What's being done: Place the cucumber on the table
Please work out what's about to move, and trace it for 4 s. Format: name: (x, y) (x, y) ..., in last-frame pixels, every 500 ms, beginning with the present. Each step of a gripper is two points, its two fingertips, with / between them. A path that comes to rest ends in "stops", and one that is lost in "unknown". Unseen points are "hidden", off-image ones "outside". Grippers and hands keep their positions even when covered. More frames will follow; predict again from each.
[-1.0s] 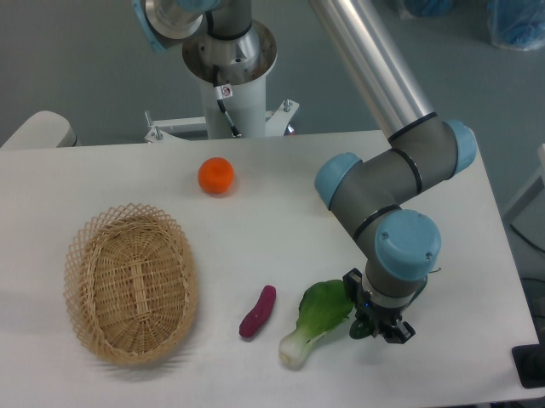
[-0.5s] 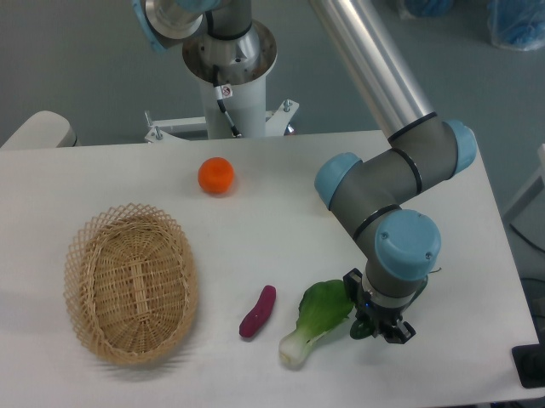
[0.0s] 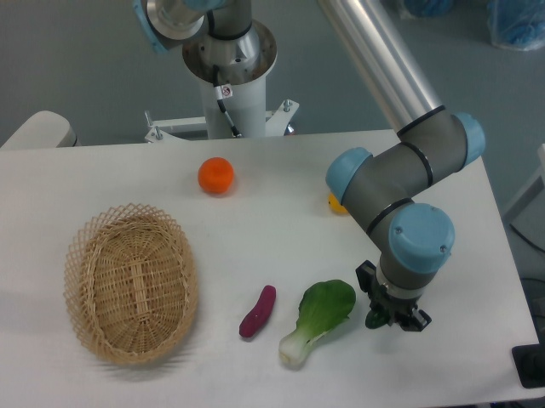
dark green cucumber: (399, 298) (396, 270) (383, 255) (376, 247) stops
gripper: (391, 317)/(382, 309) (385, 285)/(376, 279) (380, 268)/(370, 262) (366, 263)/(352, 254) (381, 269)/(343, 244) (397, 280)/(356, 254) (394, 321)/(355, 288) (395, 343)/(357, 306) (387, 349)/(351, 310)

